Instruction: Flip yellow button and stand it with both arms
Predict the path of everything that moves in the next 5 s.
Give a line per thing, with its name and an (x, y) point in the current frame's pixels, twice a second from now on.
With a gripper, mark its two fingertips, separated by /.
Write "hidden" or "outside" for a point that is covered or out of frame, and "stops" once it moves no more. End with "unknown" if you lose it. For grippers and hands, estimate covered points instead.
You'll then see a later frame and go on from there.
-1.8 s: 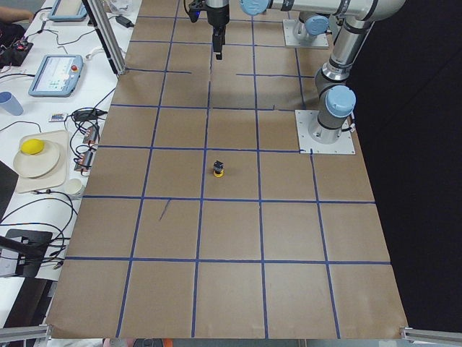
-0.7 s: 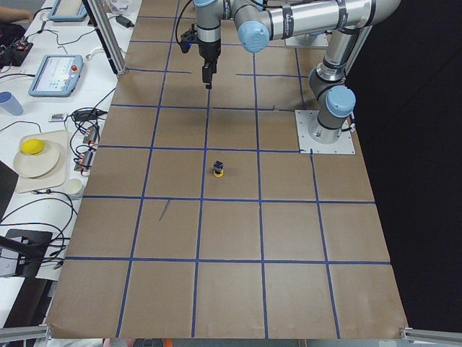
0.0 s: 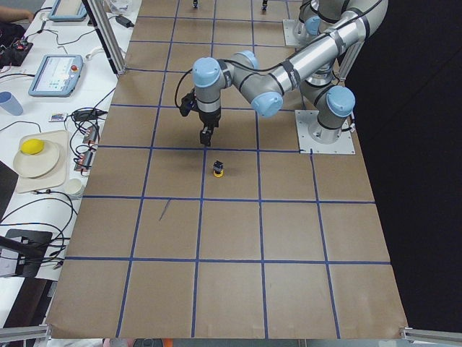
yellow button with black body: (218, 169) (218, 169) (218, 169) (218, 169) (218, 169) (213, 137) (208, 100) hidden hidden hidden hidden
robot's left gripper: (209, 147)/(216, 130) (211, 170)/(221, 153) (213, 174)/(224, 160) (214, 174)/(224, 162) (217, 171)/(222, 165) (215, 160)/(219, 154) (209, 107)/(213, 101) (210, 58)/(212, 51) (217, 23)/(218, 15) (223, 4)/outside outside

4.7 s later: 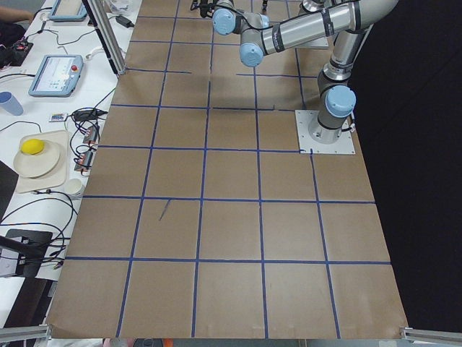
robot's left gripper: (224, 0)/outside outside outside outside stops

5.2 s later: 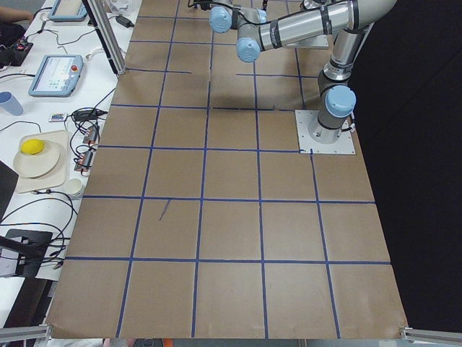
robot's left gripper: outside outside outside outside (210, 31)/(206, 8) (206, 57)/(201, 38) (217, 65)/(213, 50) (219, 63)/(219, 49) stops
robot's right gripper: outside outside outside outside outside outside outside (224, 2)/outside (228, 5)/(230, 1) stops

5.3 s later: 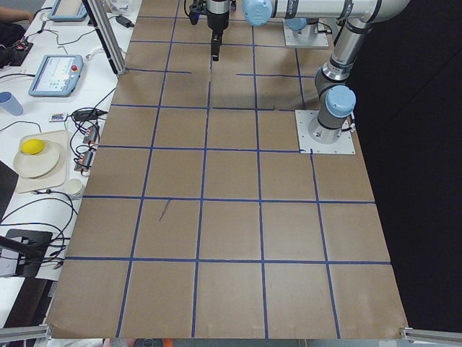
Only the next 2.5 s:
robot's right gripper: (229, 4)/outside outside outside outside stops

